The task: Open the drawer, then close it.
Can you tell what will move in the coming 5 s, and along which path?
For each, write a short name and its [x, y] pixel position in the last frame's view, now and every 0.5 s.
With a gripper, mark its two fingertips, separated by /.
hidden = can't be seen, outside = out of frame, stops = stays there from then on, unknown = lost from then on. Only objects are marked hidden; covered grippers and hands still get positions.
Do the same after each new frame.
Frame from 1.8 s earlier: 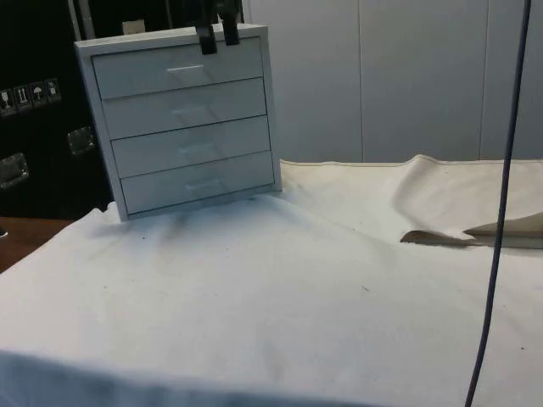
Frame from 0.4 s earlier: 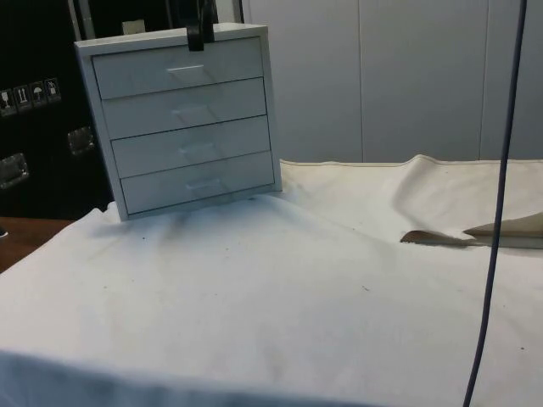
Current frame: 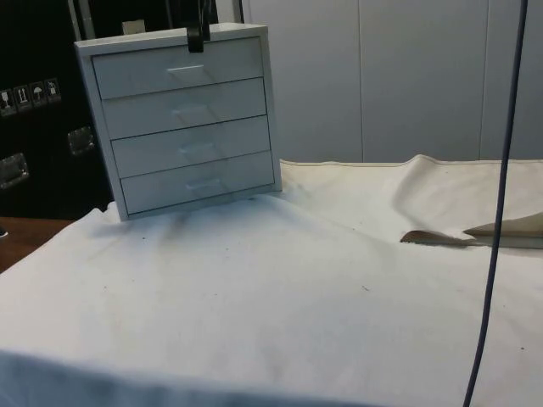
black two-finger gripper: [196, 51]/[204, 40] [195, 56]/[198, 40] [193, 61]/[193, 41] [194, 67]/[190, 44] [194, 72]/[187, 47] [193, 73]/[185, 46] [193, 81]/[182, 50] [199, 95]/[185, 62] [198, 96]/[187, 69] [194, 89]/[188, 73] [191, 84]/[188, 75]

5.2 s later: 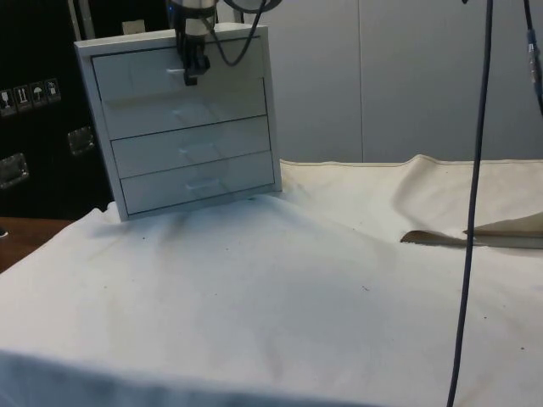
light grey metal drawer: [180, 70] [180, 70] [182, 71] [184, 72] [186, 73] [189, 75] [194, 77] [198, 80] [193, 91] stops
black two-finger gripper: [191, 83]/[188, 75] [191, 85]/[188, 76] [193, 86]/[190, 78] [197, 89]/[194, 79] [201, 90]/[199, 81] [207, 93]/[204, 84] [215, 97]/[212, 87] [219, 103]/[216, 93] [226, 114]/[216, 90] [230, 126]/[211, 85] [231, 148]/[212, 104]

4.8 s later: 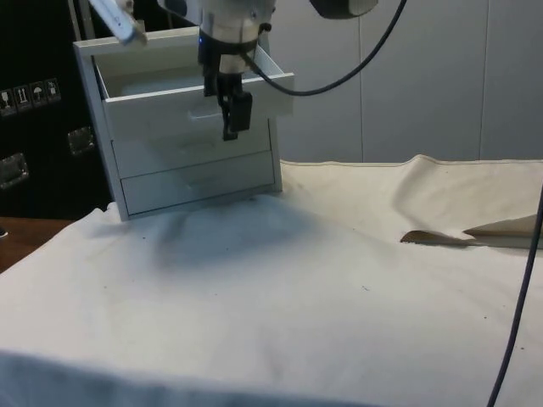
light grey metal drawer: [193, 91] [193, 91] [193, 91] [193, 91] [193, 91] [193, 91] [193, 91] [193, 88] [192, 86] [191, 83] [188, 79]
black two-finger gripper: [231, 138]/[211, 96] [232, 163]/[214, 117] [224, 152]/[217, 132] [215, 134]/[213, 126] [205, 110]/[204, 104] [200, 96]/[199, 91] [202, 102]/[201, 97] [205, 102]/[203, 97] [208, 102]/[204, 98] [207, 100]/[203, 96] [201, 93]/[198, 89]

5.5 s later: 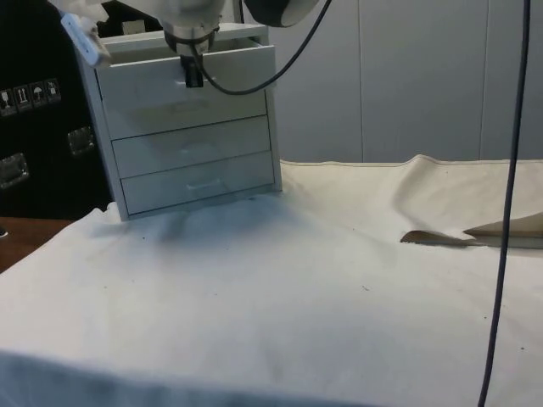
black two-finger gripper: [195, 86]/[193, 82] [189, 82]/[186, 78] [185, 80]/[182, 76] [183, 79]/[180, 76] [181, 79]/[178, 75] [185, 75]/[182, 72] [196, 73]/[193, 70] [204, 75]/[202, 73] [214, 82]/[211, 79] [221, 88]/[218, 84] [221, 92]/[217, 85]

